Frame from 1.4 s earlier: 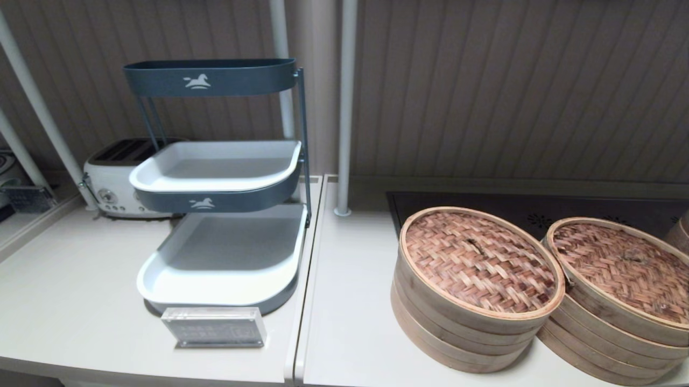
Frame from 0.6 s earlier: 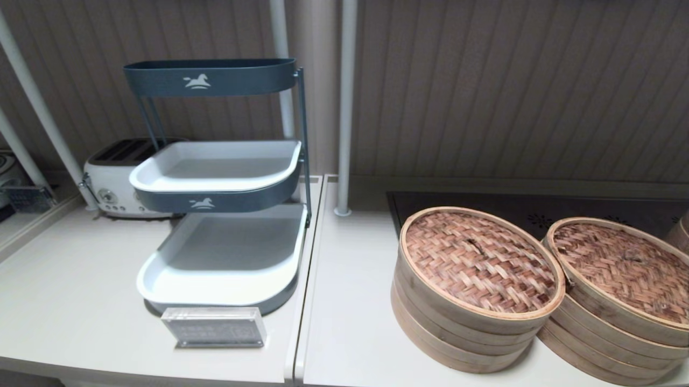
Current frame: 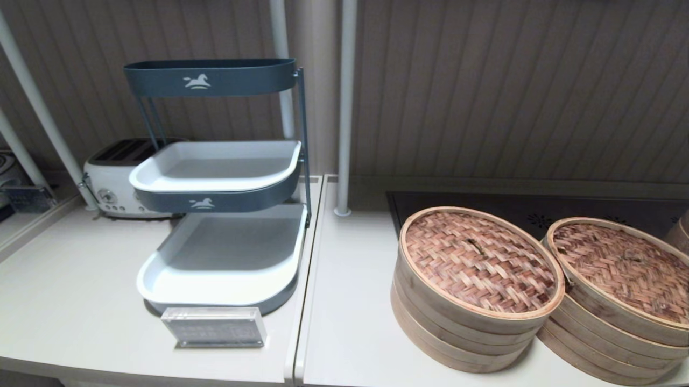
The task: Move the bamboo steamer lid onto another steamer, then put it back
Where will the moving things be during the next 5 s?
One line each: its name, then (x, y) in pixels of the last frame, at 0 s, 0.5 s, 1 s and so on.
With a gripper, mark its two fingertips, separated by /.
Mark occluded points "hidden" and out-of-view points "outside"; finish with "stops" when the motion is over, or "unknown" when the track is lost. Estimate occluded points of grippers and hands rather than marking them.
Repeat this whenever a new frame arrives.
robot's right gripper: outside (630, 187)/(632, 186) (533, 225)/(535, 224) (492, 247)/(515, 237) (473, 251)/(510, 234) (467, 255)/(508, 236) (481, 250)/(493, 244) (485, 246)/(486, 246) (487, 230)/(489, 230) (494, 216)/(495, 215) (490, 228)/(495, 226)

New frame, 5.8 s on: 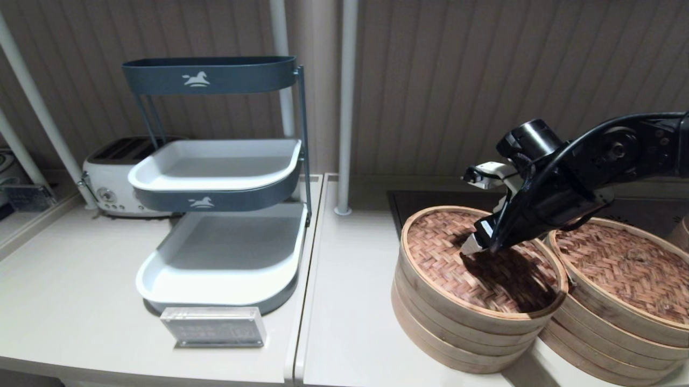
woven bamboo steamer lid: (481, 270) (481, 270) (481, 270) (481, 270) (487, 266) (494, 260) (510, 254) (539, 248) (568, 241) (597, 241) (625, 243)
robot's right gripper: (465, 253)/(501, 237) (460, 256)/(501, 238) (477, 253)/(487, 249) (478, 254)/(480, 253) (482, 238)/(484, 238) (486, 229)/(488, 228) (495, 219)/(497, 218) (522, 207)/(524, 207) (561, 205)/(563, 204) (592, 209)/(595, 209) (617, 209)/(620, 209)

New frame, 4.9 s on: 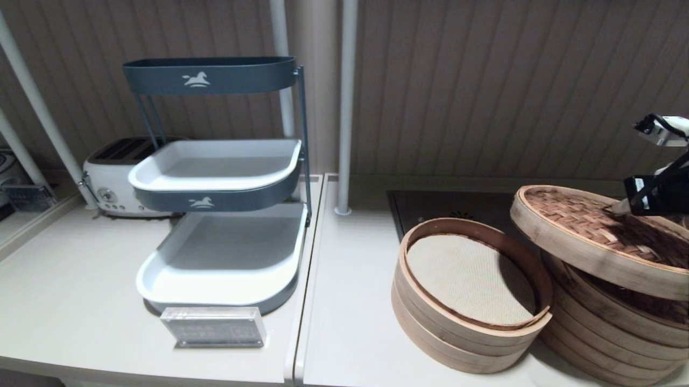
woven bamboo steamer lid: (622, 243) (645, 247) (652, 253) (658, 260) (663, 267) stops
robot's right gripper: (614, 209)/(617, 209) (635, 212)/(638, 212) (652, 223)/(654, 223) (661, 224)/(663, 224) (660, 238)/(662, 239) (653, 242)/(655, 243) (652, 244)/(654, 245) (652, 240)/(654, 240) (651, 240)/(653, 240) (649, 239)/(651, 240) (641, 238)/(660, 240)

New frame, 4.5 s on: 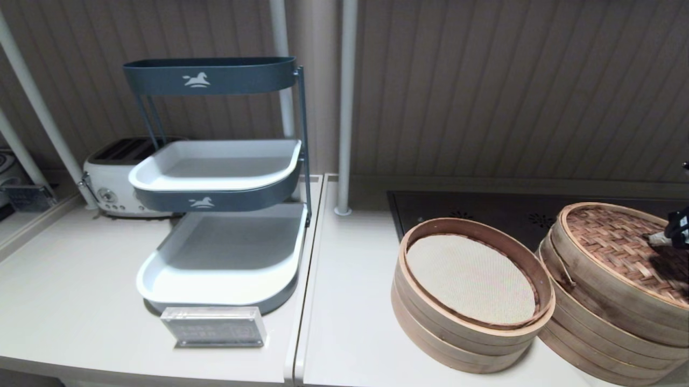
robot's right gripper: (649, 239)/(651, 240) (640, 238)/(661, 240) (639, 226)/(687, 229) (679, 231)/outside (687, 326)/(688, 326) outside outside outside outside outside outside

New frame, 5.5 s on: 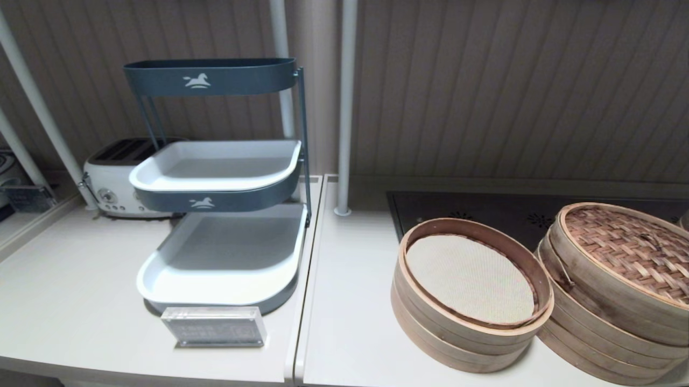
robot's right gripper: outside outside outside outside outside (670, 198)/(673, 198) (641, 214)/(679, 221) (620, 232)/(677, 244) (614, 235)/(677, 248) (623, 240)/(671, 250) (644, 247)/(647, 247)

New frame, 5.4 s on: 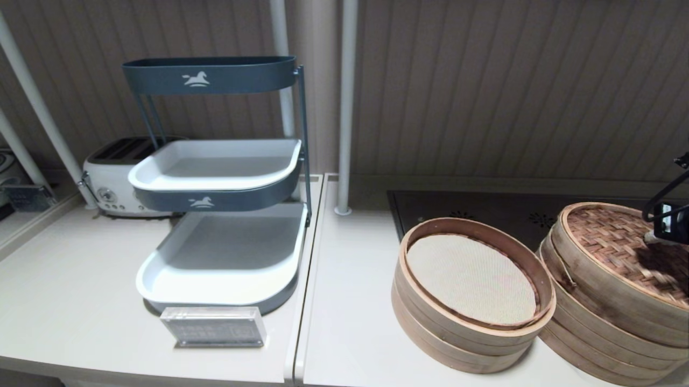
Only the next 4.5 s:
woven bamboo steamer lid: (658, 266) (659, 259) (645, 249) (608, 239) (575, 234) (542, 236) (509, 243) (491, 251) (489, 260) (488, 264)
robot's right gripper: (645, 244)/(648, 244) (652, 226)/(655, 226) (636, 215)/(639, 216) (602, 203)/(605, 204) (569, 198)/(572, 198) (534, 200)/(536, 199) (501, 208)/(503, 208) (484, 215)/(487, 215) (481, 226)/(483, 225) (482, 235)/(484, 235)

